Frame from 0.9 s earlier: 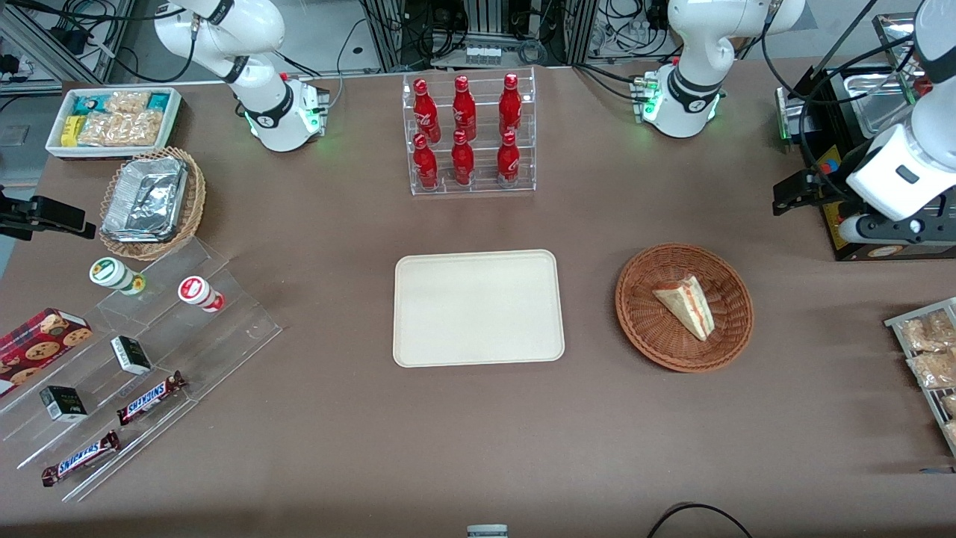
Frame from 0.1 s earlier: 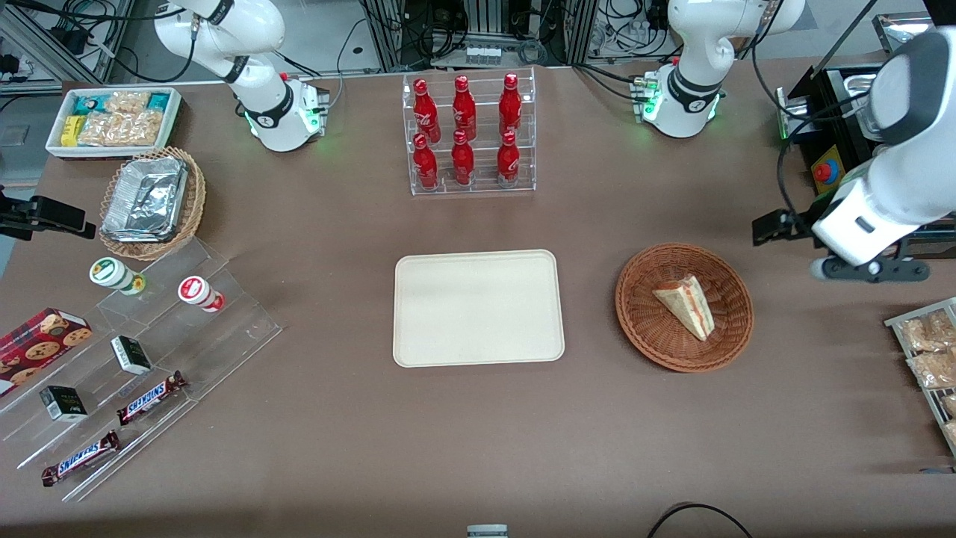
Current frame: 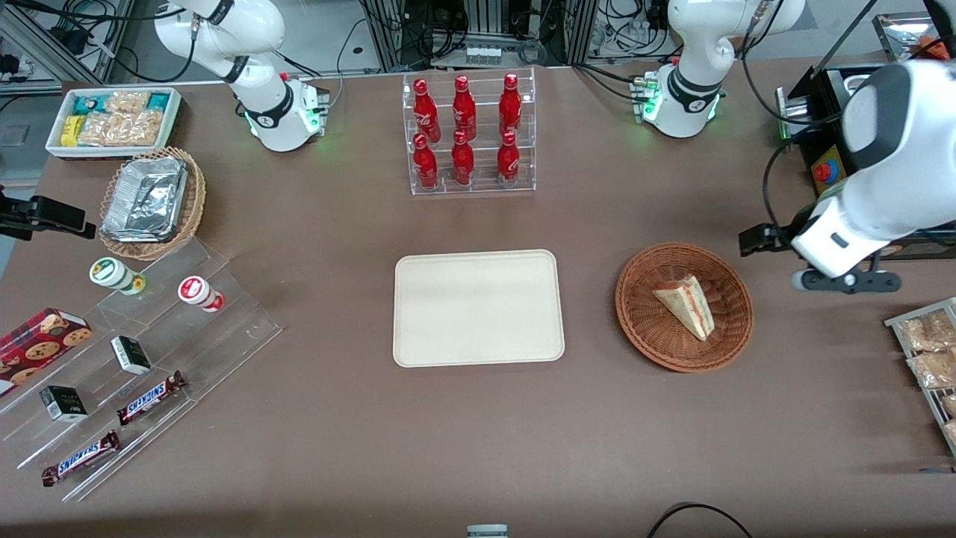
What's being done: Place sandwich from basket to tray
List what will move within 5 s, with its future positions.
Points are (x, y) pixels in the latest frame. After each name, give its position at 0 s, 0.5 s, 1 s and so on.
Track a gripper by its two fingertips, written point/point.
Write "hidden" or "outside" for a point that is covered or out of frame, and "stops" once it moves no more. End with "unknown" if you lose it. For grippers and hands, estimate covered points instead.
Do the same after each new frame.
triangular sandwich: (686, 305) (686, 305) (686, 305) (686, 305) (686, 305) (686, 305) (690, 304) (653, 308) (583, 314) (540, 313) (505, 311)
gripper: (744, 251)/(797, 253) (714, 269)/(761, 270) (702, 289)/(739, 270) (689, 306)/(710, 274) (680, 309)/(700, 278) (674, 312)/(689, 285) (681, 299)/(690, 287) (653, 297)/(660, 291) (580, 302)/(588, 298) (517, 294)/(525, 291) (482, 294)/(489, 291)

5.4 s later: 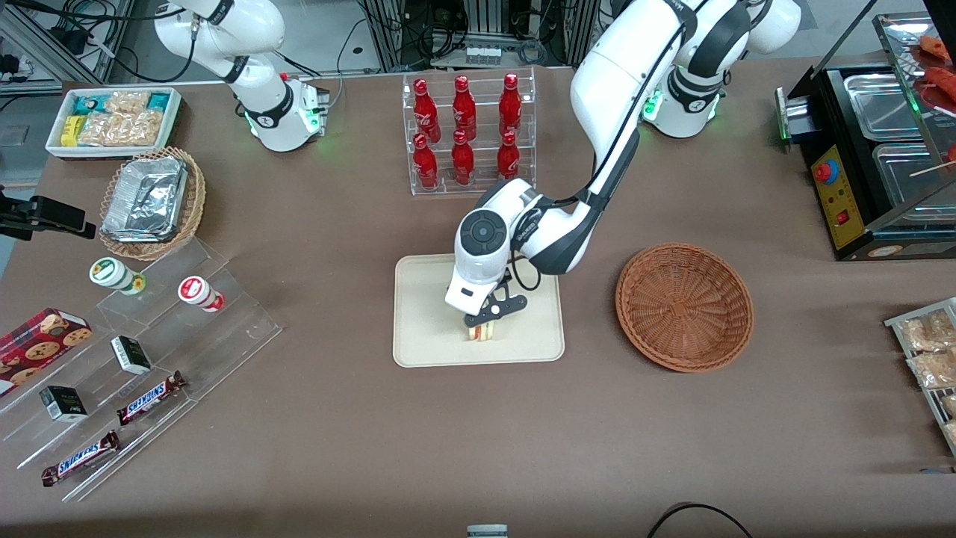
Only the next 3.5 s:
gripper: (475, 297)/(483, 294) (472, 297)/(480, 294) (466, 300)/(484, 293) (452, 304)/(488, 289) (451, 291)/(491, 275) (513, 293)/(559, 279) (612, 306)/(661, 294) (693, 276)/(746, 270)

